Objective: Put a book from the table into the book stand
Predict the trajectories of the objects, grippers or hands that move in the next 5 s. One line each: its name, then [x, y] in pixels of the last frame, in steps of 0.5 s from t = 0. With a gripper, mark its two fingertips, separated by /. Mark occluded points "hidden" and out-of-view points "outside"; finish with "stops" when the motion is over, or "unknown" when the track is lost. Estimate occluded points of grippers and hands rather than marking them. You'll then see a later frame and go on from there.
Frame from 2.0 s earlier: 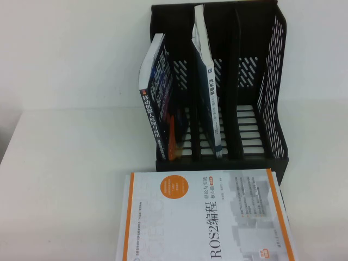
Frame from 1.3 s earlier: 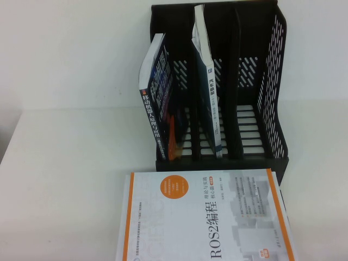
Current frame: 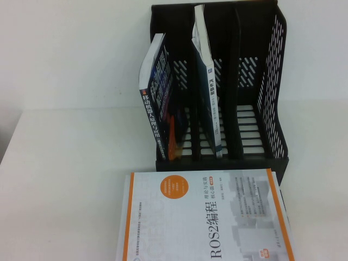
white and orange ROS2 book: [205, 219] [205, 219] [205, 219] [205, 219] [205, 219] [205, 219] [205, 219] [203, 218] [182, 219] [169, 219] [166, 217]
robot's left gripper: outside outside outside outside outside [54, 232]/[54, 232] [59, 224]/[59, 224] [51, 212]/[51, 212] [48, 208]/[48, 208] [44, 206]/[48, 204] [75, 228]/[96, 212]
robot's right gripper: outside outside outside outside [322, 222]/[322, 222] [299, 231]/[300, 231] [286, 222]/[286, 222] [280, 216]/[280, 216] [262, 219]/[262, 219] [245, 219]/[246, 219] [242, 211]/[242, 211]

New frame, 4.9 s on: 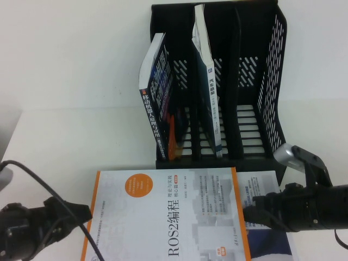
white and orange ROS2 book: [166, 217] [166, 217] [160, 218] [157, 217] [155, 217] [155, 217] [156, 217] [158, 216] [152, 210] [135, 198] [118, 178]
robot's left gripper: [71, 226]/[91, 211] [79, 209]/[98, 192] [71, 197]/[79, 176] [73, 190]/[78, 166] [64, 205]/[77, 180] [73, 222]/[84, 195] [102, 226]/[114, 200] [122, 227]/[134, 208] [125, 221]/[131, 211] [101, 202]/[109, 195] [85, 152]/[88, 150]
robot's right gripper: [242, 214]/[243, 214] [242, 208]/[242, 208] [238, 212]/[238, 212] [234, 214]/[234, 214] [232, 215]/[232, 215] [234, 213]/[234, 213] [233, 212]/[233, 212] [233, 212]/[233, 212] [236, 210]/[236, 210] [237, 214]/[237, 214] [237, 214]/[237, 214]

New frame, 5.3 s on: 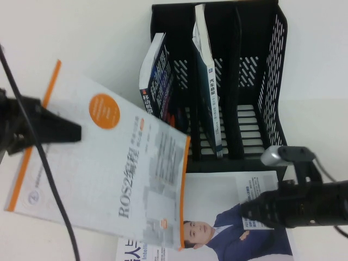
white and orange ROS2 book: [107, 159] [106, 65] [184, 22] [233, 38] [228, 61] [216, 77] [223, 74] [233, 75] [239, 84] [242, 85] [243, 83]
robot's left gripper: [77, 136]/[81, 134] [52, 26]/[57, 22] outside outside [201, 41]/[206, 38] [192, 47]/[197, 45] [196, 24]/[202, 21] [218, 47]/[225, 45] [224, 68]/[231, 66] [229, 35]/[255, 30] outside
robot's right gripper: [241, 210]/[241, 210] [316, 130]/[316, 130] outside outside outside outside outside outside outside outside [308, 156]/[308, 156]

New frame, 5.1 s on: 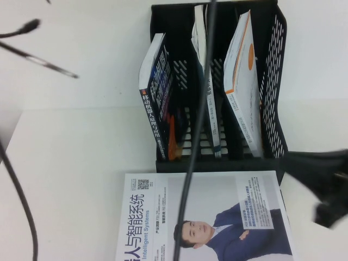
white and orange ROS2 book: [244, 83] [244, 83] [244, 83] [248, 84] stops
robot's left gripper: outside outside [97, 40]/[97, 40] [67, 84]/[67, 84] [46, 106]/[46, 106] [117, 150]/[117, 150] [154, 126]/[154, 126] [161, 117]/[161, 117] [173, 83]/[173, 83] [196, 104]/[196, 104] [66, 127]/[66, 127]
robot's right gripper: [281, 158]/[281, 158] [205, 155]/[205, 155] [221, 118]/[221, 118] [223, 87]/[223, 87] outside outside outside outside outside stops

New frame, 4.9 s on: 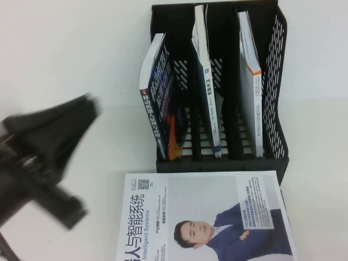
robot's left gripper: [97, 106]/[98, 106] outside outside outside outside stops

